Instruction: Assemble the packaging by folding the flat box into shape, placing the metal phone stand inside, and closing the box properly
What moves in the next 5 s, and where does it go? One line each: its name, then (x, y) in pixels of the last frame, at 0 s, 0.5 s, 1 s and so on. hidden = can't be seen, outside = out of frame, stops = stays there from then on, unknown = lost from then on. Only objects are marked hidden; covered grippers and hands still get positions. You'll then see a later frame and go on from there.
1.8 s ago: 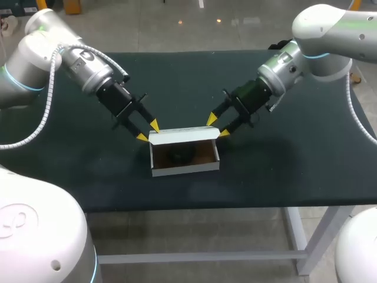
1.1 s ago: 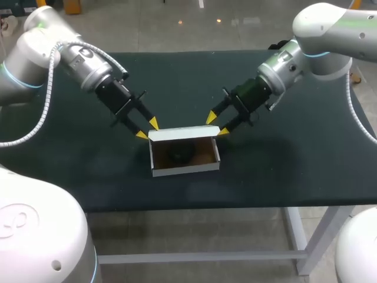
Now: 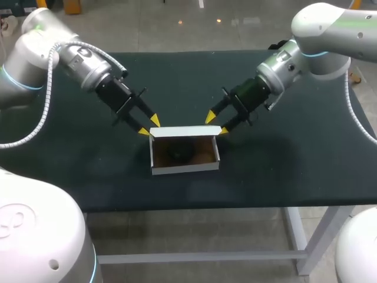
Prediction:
robot's left gripper: (152, 128) (155, 128) (155, 129) (154, 131) (155, 133) (154, 139) (152, 141) (151, 141) (148, 140) (142, 141) (146, 139)
robot's right gripper: (214, 128) (214, 128) (214, 128) (213, 128) (214, 130) (213, 133) (214, 136) stops

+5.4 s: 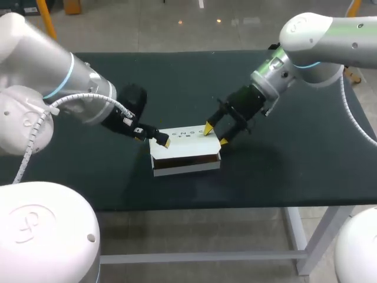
robot's left gripper: (153, 139) (156, 149) (159, 149) (168, 140) (174, 143) (173, 142) (173, 142) (175, 143) (174, 145) (175, 145) (175, 148)

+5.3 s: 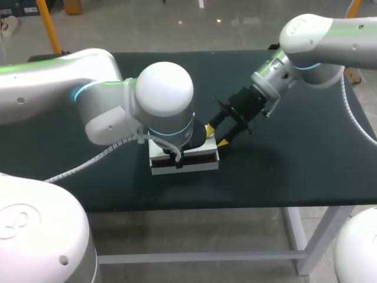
robot's left gripper: (175, 151) (176, 153) (175, 153) (176, 154) (176, 154) (176, 154) (175, 155) (173, 154) (160, 147) (157, 150) (157, 149)
robot's right gripper: (215, 140) (217, 142) (222, 141) (218, 147) (217, 151) stops

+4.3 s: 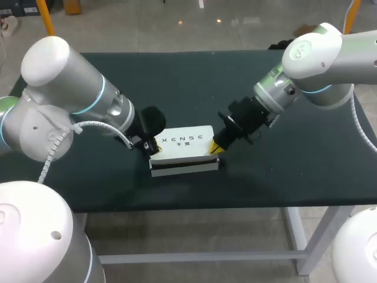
robot's left gripper: (157, 150) (157, 150) (156, 151) (155, 157) (157, 156) (157, 160) (160, 157) (164, 161) (164, 168) (168, 173) (178, 184)
robot's right gripper: (215, 151) (215, 151) (216, 154) (216, 156) (216, 153) (217, 158) (217, 154) (228, 140) (244, 135) (250, 135) (265, 133)

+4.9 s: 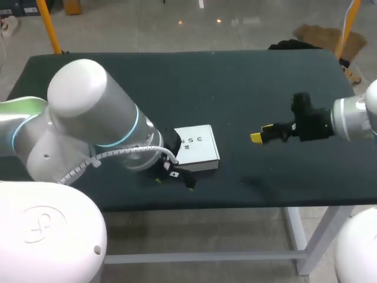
white cardboard box: (183, 150) (183, 150) (183, 150) (183, 150) (182, 147) (180, 136) (179, 121) (178, 104) (174, 92) (172, 87) (172, 87)
robot's left gripper: (176, 181) (185, 183) (187, 186) (187, 177) (185, 168) (184, 157) (182, 139) (181, 118) (174, 102) (176, 100) (164, 103)
robot's right gripper: (263, 133) (266, 132) (278, 128) (278, 119) stops

